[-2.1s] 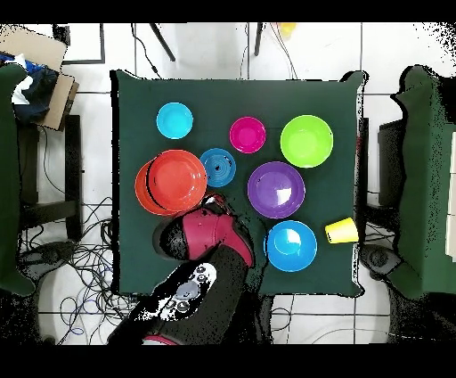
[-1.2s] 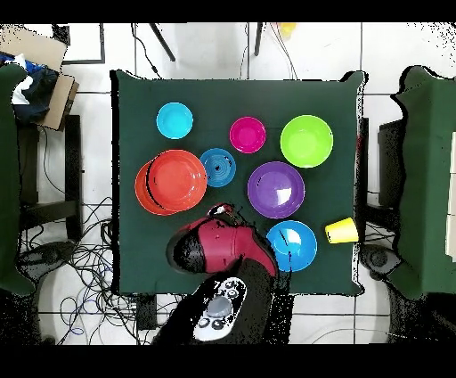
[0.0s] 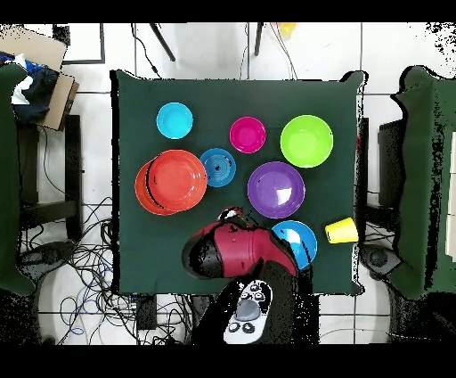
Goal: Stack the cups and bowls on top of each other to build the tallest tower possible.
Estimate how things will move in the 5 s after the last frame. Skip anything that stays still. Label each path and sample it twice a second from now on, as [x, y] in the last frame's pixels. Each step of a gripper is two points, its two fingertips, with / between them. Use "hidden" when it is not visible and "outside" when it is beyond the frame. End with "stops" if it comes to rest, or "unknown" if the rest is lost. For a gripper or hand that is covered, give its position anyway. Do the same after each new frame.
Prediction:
gripper: [247, 208]/[257, 219] [256, 209]/[267, 220] [263, 212]/[273, 222] [276, 213]/[286, 223] [275, 213]/[286, 223] [267, 212]/[278, 221] [257, 211]/[269, 220] [253, 215]/[265, 224] [256, 217]/[268, 226] stops

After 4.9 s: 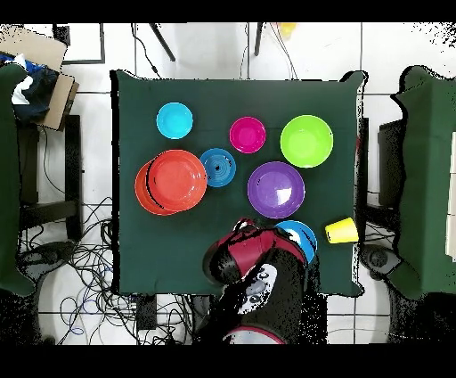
gripper: [259, 218]/[271, 226] [260, 215]/[271, 222] [263, 216]/[274, 223] [265, 217]/[277, 224] [266, 218]/[277, 225] [263, 217]/[274, 224] [264, 219]/[275, 225] [265, 217]/[276, 224] [265, 215]/[277, 222] [264, 213]/[276, 220] [273, 223]/[284, 230]

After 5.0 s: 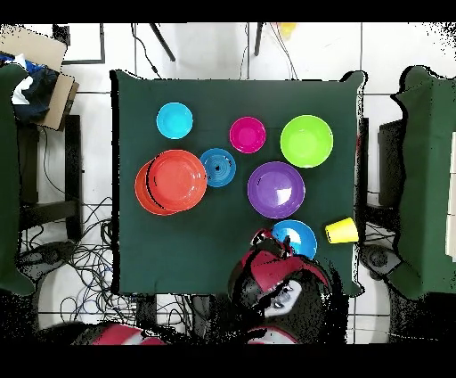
gripper: [273, 223]/[284, 230] [280, 236]/[292, 245] [274, 233]/[285, 242] [262, 237]/[274, 245] [257, 241]/[269, 248] [261, 245]/[272, 252] [266, 245]/[277, 252] [267, 234]/[278, 241] [267, 234]/[278, 241] [268, 234]/[279, 241] [271, 234]/[281, 241]

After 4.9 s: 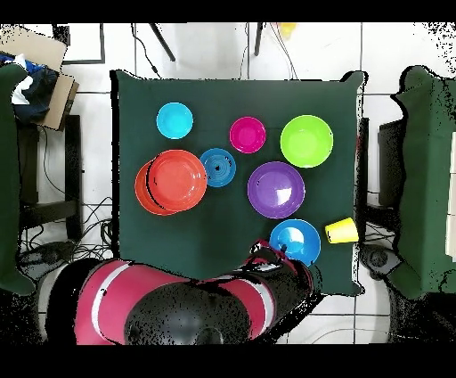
gripper: [269, 234]/[280, 241] [271, 231]/[282, 238] [271, 229]/[282, 235] [271, 228]/[282, 235] [271, 228]/[282, 235] [272, 227]/[282, 234] [272, 225]/[283, 232] [272, 225]/[283, 232] [272, 225]/[282, 232] [279, 229]/[279, 229] [279, 228]/[279, 228]

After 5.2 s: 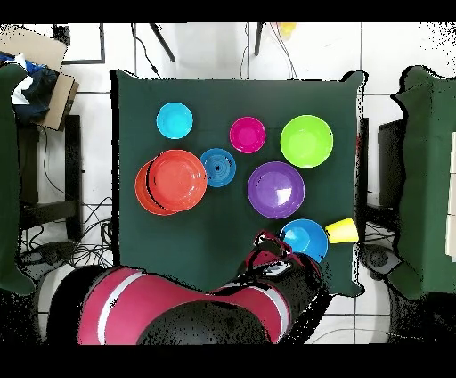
large blue bowl: [304, 243] [291, 249] [287, 252] [278, 254] [271, 264] [263, 271] [253, 265] [238, 268] [222, 271] [205, 272] [191, 267]
gripper: [279, 228]/[279, 228] [273, 227]/[273, 227] [267, 231]/[267, 231] [259, 231]/[259, 231] [253, 242]/[253, 242] [244, 249]/[244, 249] [232, 243]/[232, 243] [219, 245]/[219, 245] [205, 247]/[205, 247] [190, 248]/[190, 248] [174, 243]/[174, 243]

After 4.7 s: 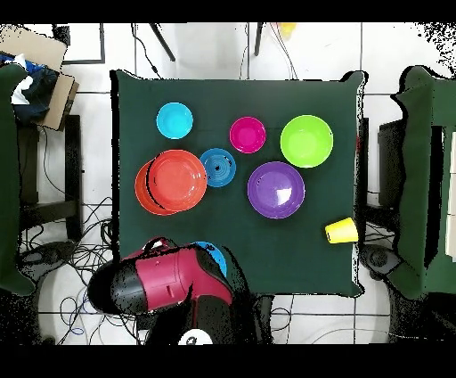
large blue bowl: [199, 270] [185, 265] [176, 263] [169, 255] [174, 247] [180, 245] [183, 239] [179, 229] [177, 221] stops
red bowl: [177, 180] [177, 180] [177, 180] [177, 180] [177, 180] [177, 180] [177, 180] [177, 180] [177, 180] [177, 187] [176, 191]
gripper: [183, 247]/[183, 247] [169, 241]/[169, 241] [159, 240]/[159, 240] [152, 231]/[152, 231] [159, 223]/[159, 223] [166, 220]/[166, 220] [166, 213]/[166, 213] [162, 202]/[162, 202] [161, 194]/[161, 194] stops

